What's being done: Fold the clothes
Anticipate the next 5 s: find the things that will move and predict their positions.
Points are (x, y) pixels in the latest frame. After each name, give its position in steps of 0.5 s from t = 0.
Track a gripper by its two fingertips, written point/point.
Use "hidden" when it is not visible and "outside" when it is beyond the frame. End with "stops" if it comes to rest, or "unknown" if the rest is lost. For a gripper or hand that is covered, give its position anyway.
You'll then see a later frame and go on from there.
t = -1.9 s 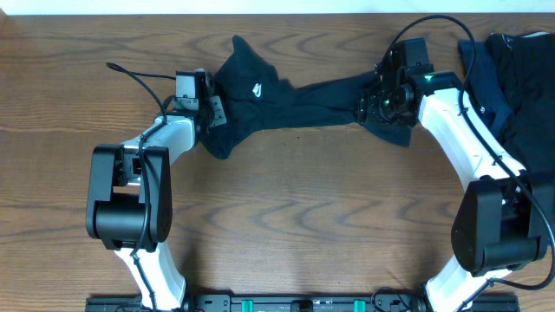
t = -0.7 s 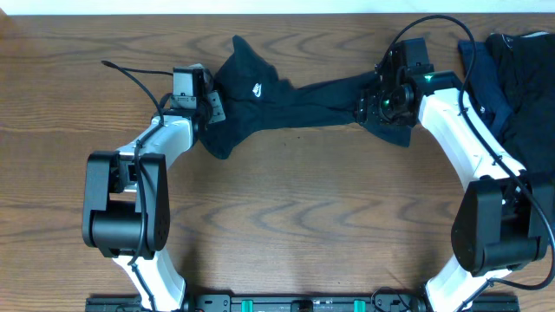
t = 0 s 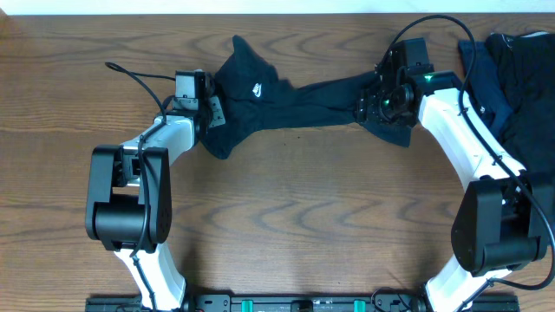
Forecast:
dark teal t-shirt: (290, 102) (290, 102) (290, 102) (290, 102) (290, 102) (290, 102) (290, 102) (290, 102) (289, 101) (281, 93) (282, 109)
robot's left gripper: (201, 113)/(219, 108) (205, 111)/(221, 106) (209, 111)/(222, 107) (215, 110)/(216, 109) (212, 99)/(213, 99) (217, 95)/(218, 95) (217, 92)/(218, 92) (217, 92)/(218, 92) (218, 94)/(218, 93) (196, 65)/(197, 65) (153, 47)/(154, 47)
robot's right gripper: (354, 112)/(382, 116) (354, 112)/(382, 116) (354, 112)/(382, 115) (354, 112)/(382, 115) (359, 117)/(381, 119) (369, 137)/(392, 139) (393, 134)/(414, 138) (393, 141)/(414, 147) (398, 142)/(398, 142) (404, 112)/(404, 112) (459, 65)/(459, 65)

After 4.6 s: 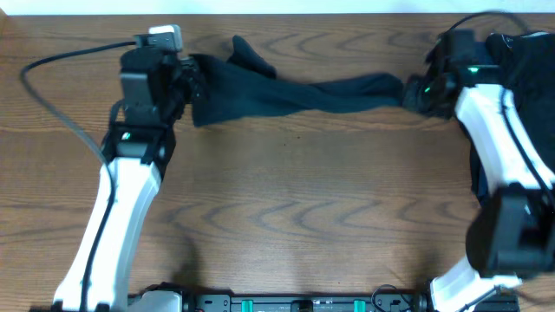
dark teal t-shirt: (279, 91) (283, 114) (287, 136) (290, 159) (286, 185) (292, 191) (304, 184) (316, 176) (320, 159) (319, 145) (319, 145)
robot's left gripper: (187, 60)/(188, 60) (145, 48)/(146, 48) (116, 82)/(118, 82) (78, 131)/(80, 131) (81, 159)/(82, 159) (78, 153)/(79, 152) (61, 192)/(63, 192) (138, 82)/(139, 81) (188, 44)/(189, 44) (214, 57)/(215, 56) (210, 47)/(226, 44)
robot's right gripper: (412, 97)/(412, 97) (475, 63)/(475, 63) (503, 81)/(503, 81) (518, 112)/(518, 112) (523, 137)/(523, 137) (532, 149)/(532, 149) (532, 167)/(532, 167) (500, 135)/(500, 135) (458, 101)/(458, 101) (423, 103)/(423, 103) (420, 87)/(431, 91)

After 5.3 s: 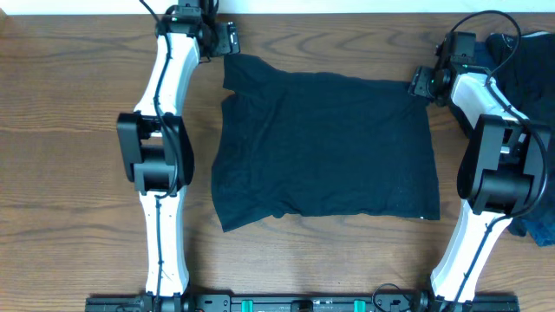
dark teal t-shirt: (319, 145) (319, 145) (319, 145) (319, 145) (319, 145) (313, 143) (299, 141) stops
robot's left gripper: (198, 48)/(231, 43) (166, 61)/(200, 54) (204, 79)/(204, 79) (221, 99)/(221, 99) (228, 109)/(228, 109) (203, 115)/(204, 115) (178, 101)/(192, 96) (195, 143)/(196, 142) (216, 222)/(225, 221) (227, 221)/(251, 225) (227, 220)/(249, 226)
robot's right gripper: (415, 86)/(440, 93) (411, 103)/(444, 110) (391, 115)/(422, 121) (391, 115)/(421, 121) (391, 115)/(421, 121) (391, 115)/(421, 121) (390, 114)/(421, 120) (394, 120)/(405, 122) (392, 119)/(406, 121) stops

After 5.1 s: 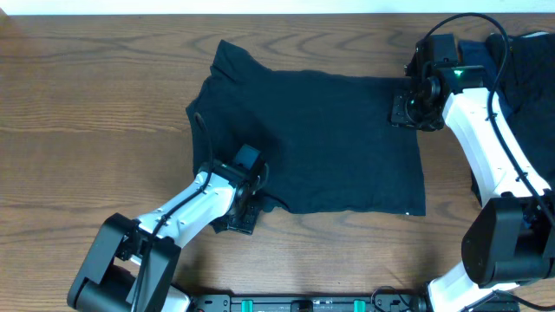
robot's left gripper: (226, 222)/(246, 228) (233, 223)/(236, 224) (232, 227)/(233, 227) (236, 212)/(237, 213) (230, 192)/(231, 192) (236, 175)/(238, 176) (230, 154)/(255, 160) (215, 173)/(237, 177) (223, 187)/(235, 189) (221, 170)/(234, 172) (216, 175)/(229, 176)

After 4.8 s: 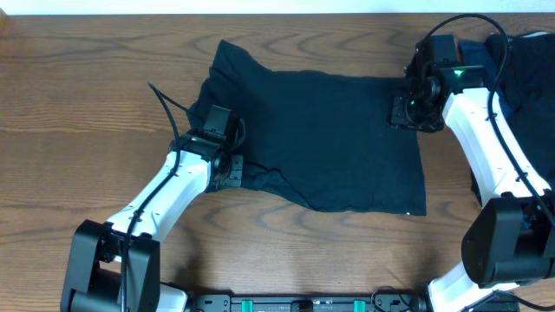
dark teal t-shirt: (305, 136) (305, 136) (305, 136) (305, 136) (305, 136) (304, 137) (302, 139) (300, 141) (297, 144) (296, 147) (294, 150)
robot's left gripper: (216, 175)/(230, 176) (215, 174)/(228, 175) (213, 172)/(227, 173) (215, 173)/(228, 174) (218, 174)/(225, 174) (221, 174)/(222, 174) (213, 180)/(214, 180) (207, 220)/(208, 220) (203, 240)/(204, 239) (195, 266)/(226, 257) (228, 206)/(232, 205)
robot's right gripper: (388, 118)/(409, 122) (388, 118)/(409, 122) (388, 118)/(409, 122) (388, 118)/(409, 122) (388, 118)/(409, 122) (388, 118)/(409, 122) (388, 118)/(409, 122) (388, 119)/(409, 123) (387, 119)/(410, 123) (387, 120)/(410, 124) (397, 135)/(397, 135)

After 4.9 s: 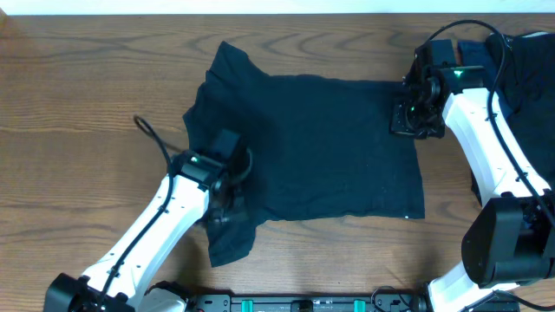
robot's left gripper: (215, 222)/(237, 217) (214, 190)/(215, 190) (210, 172)/(210, 172) stops
robot's right gripper: (397, 131)/(399, 131) (388, 164)/(388, 164) (395, 116)/(395, 116) (392, 95)/(392, 95) (394, 76)/(394, 76) (395, 75)/(395, 75) (410, 75)/(419, 77) (405, 81)/(413, 84) (408, 82)/(408, 82) (408, 74)/(408, 74) (405, 76)/(412, 78)

